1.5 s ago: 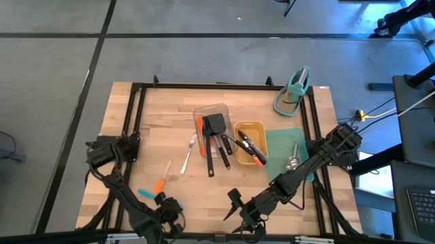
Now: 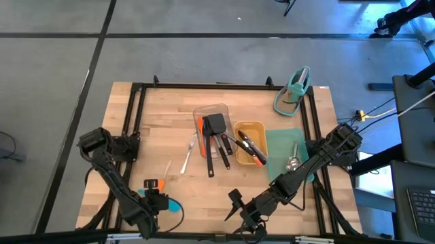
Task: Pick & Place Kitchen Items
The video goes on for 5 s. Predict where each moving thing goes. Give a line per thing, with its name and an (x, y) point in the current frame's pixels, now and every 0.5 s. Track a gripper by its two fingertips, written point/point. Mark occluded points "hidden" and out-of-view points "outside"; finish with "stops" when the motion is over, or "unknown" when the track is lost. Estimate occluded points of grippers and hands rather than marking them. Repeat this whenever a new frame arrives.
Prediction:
blue silicone spatula: (161, 200) (173, 198) (185, 197) (195, 196) (196, 197) (197, 199) stops
robot's left gripper: (159, 196)/(159, 203) (162, 200)/(162, 204) (180, 198)/(180, 200) (198, 195)/(197, 197) (201, 196)/(201, 198) (201, 198)/(201, 198) (194, 200)/(194, 203) (193, 195)/(193, 200) (194, 194)/(194, 200) stops
robot's right gripper: (232, 233)/(225, 221) (233, 233)/(225, 221) (233, 233)/(225, 221) (230, 214)/(226, 201) (219, 208)/(217, 196) (223, 210)/(219, 199) (217, 210)/(214, 198) (211, 208)/(210, 197) (213, 201)/(213, 193) (215, 201)/(214, 195) (215, 197)/(215, 195)

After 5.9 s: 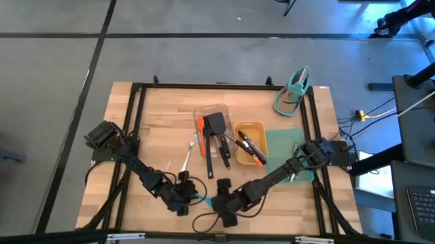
blue silicone spatula: (201, 199) (202, 197) (202, 197) (203, 197) (203, 197) (199, 195) (186, 176) (197, 161) (208, 145) (210, 162) (207, 155)
robot's left gripper: (198, 192)/(198, 196) (201, 192)/(201, 195) (203, 189)/(203, 193) (204, 191)/(204, 196) (203, 198)/(203, 198) (195, 200)/(195, 200) (191, 177)/(191, 177) (205, 151)/(206, 151) (211, 147)/(211, 148) (213, 162)/(213, 163) (219, 156)/(219, 157)
robot's right gripper: (217, 211)/(216, 199) (217, 205)/(217, 193) (218, 202)/(218, 194) (218, 198)/(218, 196) (217, 197)/(217, 195) (219, 196)/(220, 184) (227, 210)/(223, 197) (231, 217)/(228, 204) (241, 222)/(242, 209) (234, 243)/(232, 228) outside/(229, 241)

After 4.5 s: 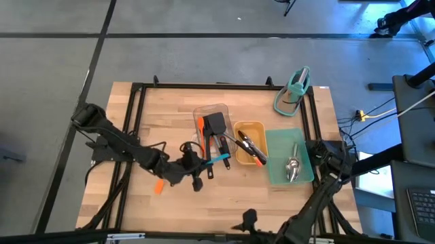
blue silicone spatula: (210, 162) (207, 155) (206, 128) (206, 125) (211, 126) (208, 132) stops
robot's left gripper: (213, 162)/(213, 163) (219, 156)/(219, 157) (207, 127)/(207, 127) (198, 124)/(199, 125) (207, 126)/(208, 129) (209, 125)/(212, 131) (205, 127)/(208, 132) (193, 146)/(193, 146) (189, 144)/(189, 144) (196, 150)/(196, 150) (197, 147)/(197, 147)
robot's right gripper: (234, 243)/(232, 228) outside/(229, 241) outside/(235, 241) outside/(236, 239) outside/(238, 242) stops

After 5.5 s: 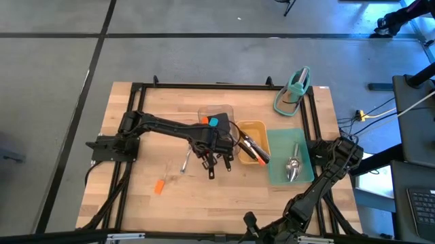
robot's left gripper: (200, 150)/(200, 150) (203, 153)/(203, 153) (204, 150)/(204, 150) (201, 147)/(201, 147) (203, 143)/(203, 143) (203, 149)/(203, 149) (195, 164)/(195, 165) (188, 160)/(188, 160) (187, 147)/(187, 147) (189, 144)/(189, 144) (194, 140)/(194, 140)

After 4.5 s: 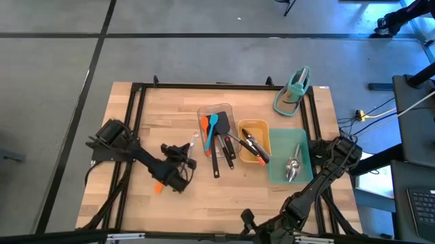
silver metal utensil: (189, 152) (189, 152) (190, 153) (190, 154) (190, 153) (190, 153) (191, 156) (192, 170) (195, 179) (199, 186) (206, 193)
robot's left gripper: (190, 144)/(190, 144) (194, 139)/(194, 139) (200, 150)/(200, 150) (200, 164)/(200, 164) (198, 167)/(198, 167) (192, 146)/(192, 146) (191, 150)/(191, 150) (195, 167)/(195, 167) (193, 176)/(193, 176) (201, 181)/(201, 181) (210, 187)/(210, 187)

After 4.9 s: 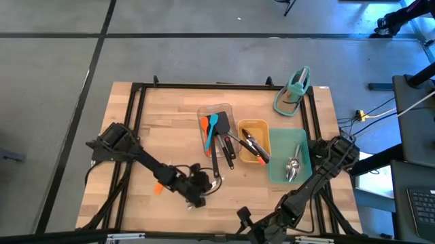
silver metal utensil: (205, 192) (209, 197) (208, 200) stops
robot's left gripper: (209, 185)/(209, 186) (212, 192)/(212, 192) (214, 198)/(214, 198) (212, 216)/(211, 217) (196, 218)/(196, 222) (192, 211)/(192, 214) (193, 206)/(193, 209) (196, 200)/(196, 205) (192, 195)/(193, 205) (194, 194)/(193, 202) (197, 196)/(195, 205)
robot's right gripper: outside/(233, 237) (232, 235)/(228, 222) (229, 231)/(225, 217) (228, 230)/(225, 217) (225, 231)/(223, 218) (222, 224)/(220, 211) (223, 223)/(221, 210) (219, 219)/(217, 206) (212, 216)/(211, 203) (210, 208)/(212, 192) (209, 208)/(211, 193)

